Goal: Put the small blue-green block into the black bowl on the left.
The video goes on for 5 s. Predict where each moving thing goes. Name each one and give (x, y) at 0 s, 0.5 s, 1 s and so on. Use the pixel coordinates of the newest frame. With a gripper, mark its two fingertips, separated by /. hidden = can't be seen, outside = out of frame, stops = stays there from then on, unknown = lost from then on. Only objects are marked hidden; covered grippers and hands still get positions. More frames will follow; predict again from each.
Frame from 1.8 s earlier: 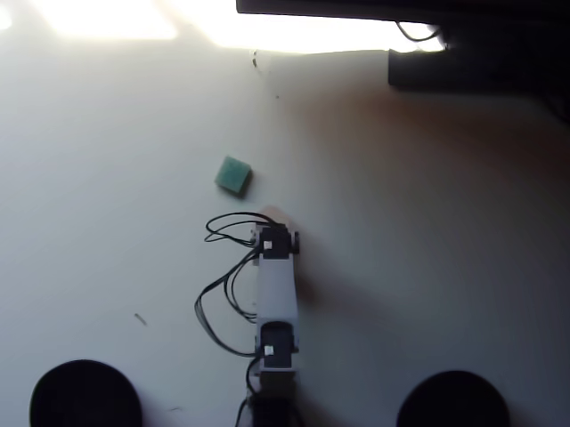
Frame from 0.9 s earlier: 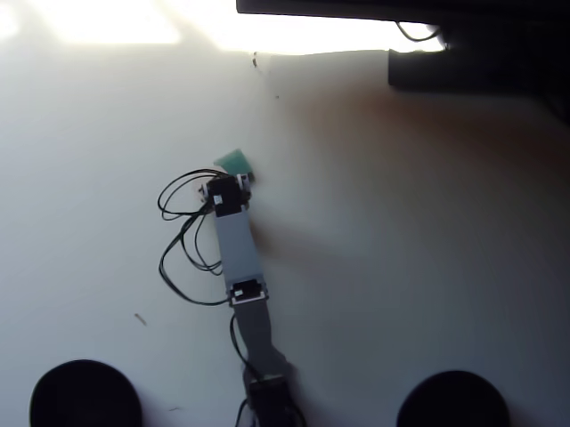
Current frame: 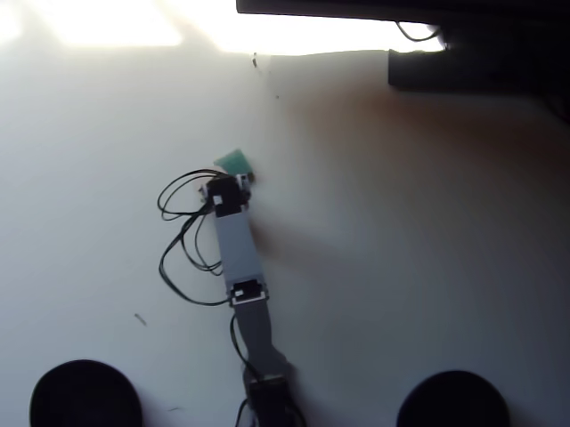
gripper: (215, 199)/(230, 230) (233, 218)/(249, 254) (210, 266)/(236, 301) (166, 342)/(206, 355) (142, 240)/(173, 270) (219, 185)/(236, 222) (216, 169)/(233, 204) (219, 171)/(235, 206) (238, 166)/(254, 203) (226, 153)/(255, 207) (248, 191)/(264, 223)

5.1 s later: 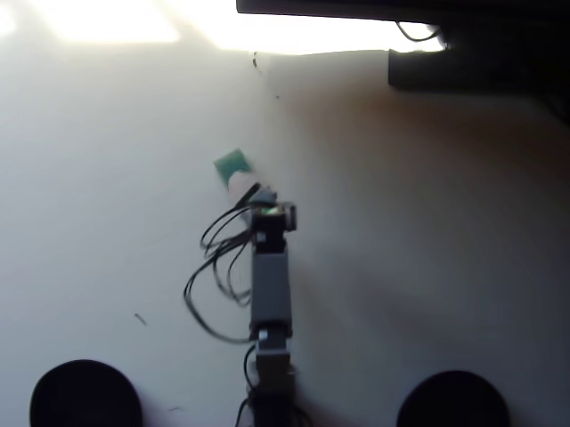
gripper: (242, 205)/(258, 235) (197, 318)/(227, 338) (170, 361)/(191, 366) (199, 367)/(200, 367) (190, 355)/(202, 360) (213, 323)/(215, 326) (241, 287)/(244, 294) (218, 214)/(237, 249) (219, 165)/(235, 199) (223, 176)/(239, 209) (223, 180)/(238, 210)

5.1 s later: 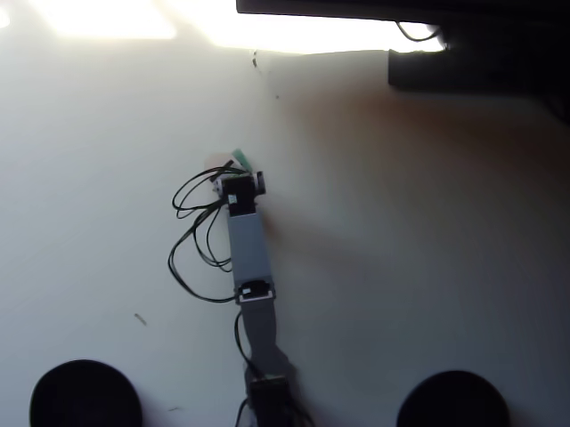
small blue-green block: (234, 169) (252, 171) (238, 212) (178, 299) (124, 372) (98, 411) (85, 394) stops
gripper: (222, 181)/(237, 210) (244, 208)/(244, 208) (244, 252)/(244, 252) (196, 334)/(196, 334) (156, 391)/(156, 391) outside (92, 415)/(130, 408) (176, 238)/(200, 266) (273, 203)/(281, 234) (289, 199)/(293, 232) (289, 201)/(290, 224)

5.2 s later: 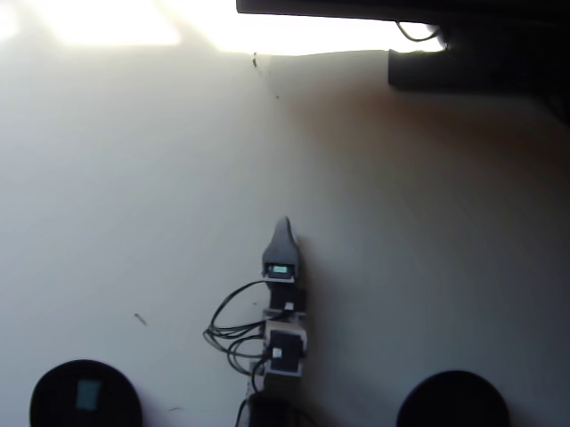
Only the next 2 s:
gripper: (287, 201)/(286, 217) (243, 214)/(248, 230) (261, 242)/(264, 272) (254, 237)/(259, 266) (252, 238)/(258, 266)

